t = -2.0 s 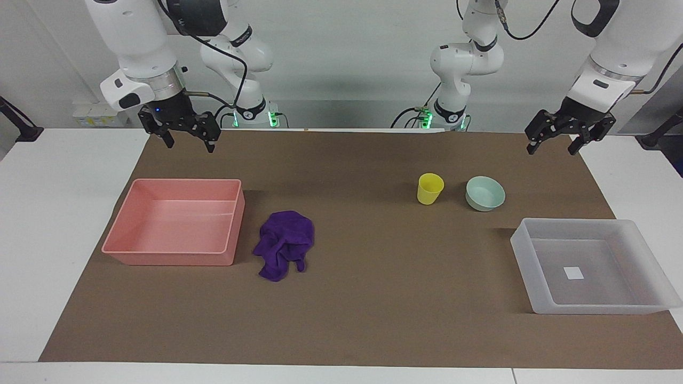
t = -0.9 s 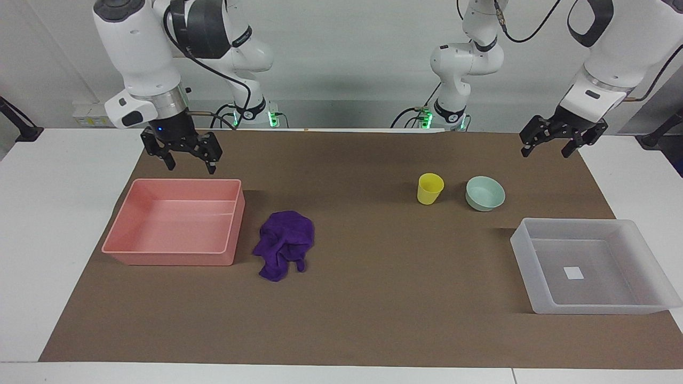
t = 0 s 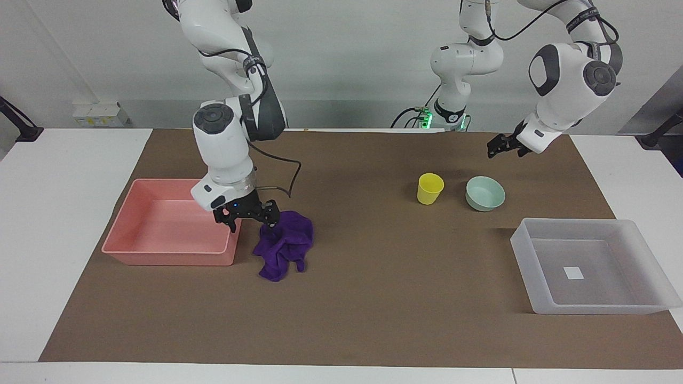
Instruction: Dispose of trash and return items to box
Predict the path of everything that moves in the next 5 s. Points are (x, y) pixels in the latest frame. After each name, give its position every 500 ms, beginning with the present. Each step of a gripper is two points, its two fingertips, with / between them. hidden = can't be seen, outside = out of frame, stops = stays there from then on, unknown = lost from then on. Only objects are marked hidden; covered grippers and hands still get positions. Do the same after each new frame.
purple cloth: (285, 243) (285, 243) (284, 244) (277, 247) (253, 220) (218, 200) (197, 204) (199, 217) (203, 224) stops
pale green bowl: (485, 193) (485, 193) (483, 193) (483, 188) (526, 192) (566, 239) (565, 258) stops
robot's left gripper: (490, 158)/(518, 156) (485, 185)/(509, 182) (487, 190)/(496, 189) (496, 187)/(497, 187) (546, 183)/(547, 183) (576, 242)/(576, 242) (575, 253)/(575, 253) (573, 255)/(574, 255) (571, 255)/(578, 251) (585, 243)/(608, 236) (519, 178)/(548, 178)
robot's right gripper: (236, 230)/(269, 230) (253, 238)/(284, 238) (272, 243)/(287, 242) (272, 240)/(274, 240) (251, 204)/(253, 204) (210, 187)/(211, 187) (188, 191)/(190, 192) (189, 205)/(192, 205) (175, 201)/(197, 206) (165, 170)/(200, 177) (173, 155)/(209, 160)

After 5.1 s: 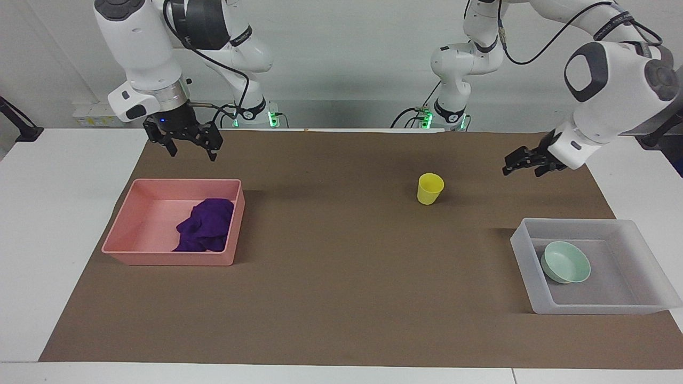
yellow cup: (430, 189) (430, 189) (430, 189) (430, 189) (430, 189) (430, 189) (430, 188) (439, 185) (459, 182) (485, 180) (530, 183)
robot's left gripper: (508, 174)/(538, 174) (473, 180)/(501, 182) (468, 177)/(495, 179) (471, 177)/(499, 178) (474, 176)/(501, 177) (451, 181)/(477, 183) (426, 186)/(446, 186) (440, 190)/(441, 190) (467, 184)/(467, 184) (492, 182)/(493, 181) (538, 183)/(539, 183)

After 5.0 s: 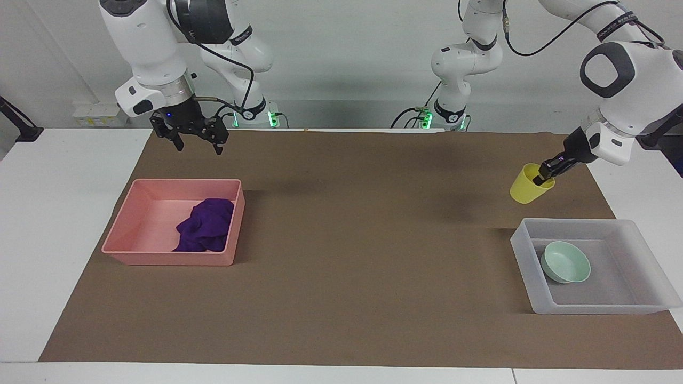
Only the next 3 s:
yellow cup: (530, 183) (575, 203) (602, 232) (592, 254) (574, 258) (568, 259) (566, 259)
robot's left gripper: (538, 183)/(539, 183) (580, 196)/(581, 196) (618, 231)/(618, 230) (598, 251)/(598, 251) (573, 253)/(575, 252) (582, 248)/(600, 236) (547, 170)/(578, 166)

